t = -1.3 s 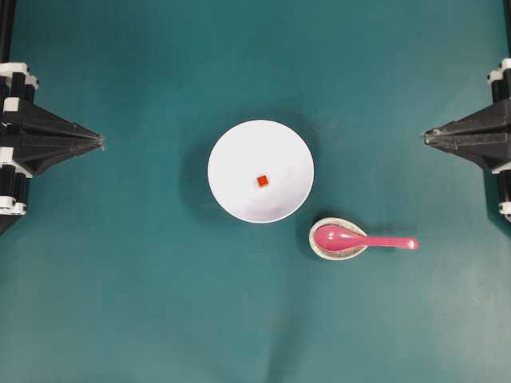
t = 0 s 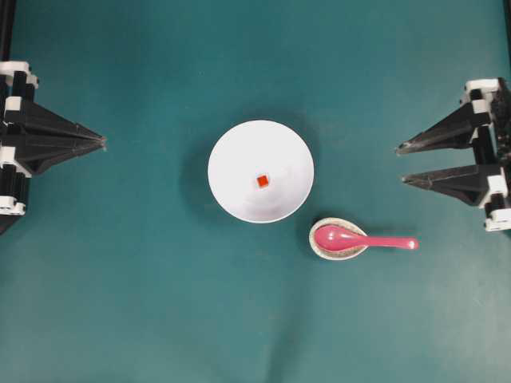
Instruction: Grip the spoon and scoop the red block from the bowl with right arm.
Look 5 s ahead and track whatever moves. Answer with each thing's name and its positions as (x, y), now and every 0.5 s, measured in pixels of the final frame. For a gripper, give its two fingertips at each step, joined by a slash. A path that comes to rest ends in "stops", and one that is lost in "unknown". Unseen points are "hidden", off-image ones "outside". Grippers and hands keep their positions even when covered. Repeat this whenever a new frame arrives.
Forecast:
pink spoon: (359, 239) (359, 239) (359, 239) (359, 239) (359, 239) (358, 238) (356, 240) (349, 235) (318, 191) (283, 164) (287, 167)
robot's right gripper: (411, 196)/(402, 140) (401, 202)/(393, 152) (393, 238)/(389, 195) (388, 264)/(389, 222) (390, 262)/(392, 220) (391, 260)/(392, 222) (390, 256)/(391, 229) (389, 259)/(388, 229) (358, 197)/(360, 168) (323, 172)/(328, 151) (317, 166)/(329, 144)

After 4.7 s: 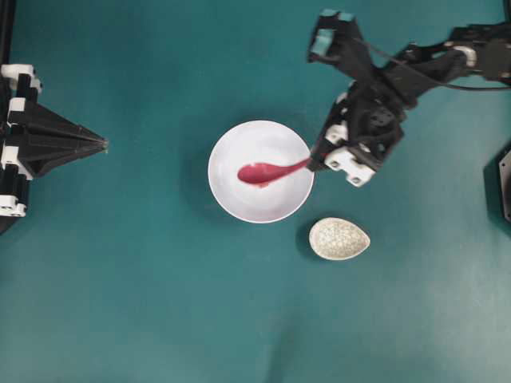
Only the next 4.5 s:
pink spoon: (271, 171) (297, 165) (293, 179) (274, 173) (262, 173) (256, 177) (276, 160) (273, 150) (268, 140) (265, 134)
red block: (263, 181) (263, 181) (263, 181) (246, 174) (238, 172) (235, 175) (259, 156) (253, 145) (246, 135) (241, 128)
robot's right gripper: (306, 173)/(313, 153) (321, 171)/(331, 147) (313, 184)/(322, 159) (297, 182)/(306, 158) (270, 173)/(280, 149) (281, 188)/(289, 163) (311, 176)/(318, 151) (313, 164)/(319, 136) (305, 156)/(311, 127) (309, 153)/(314, 124)

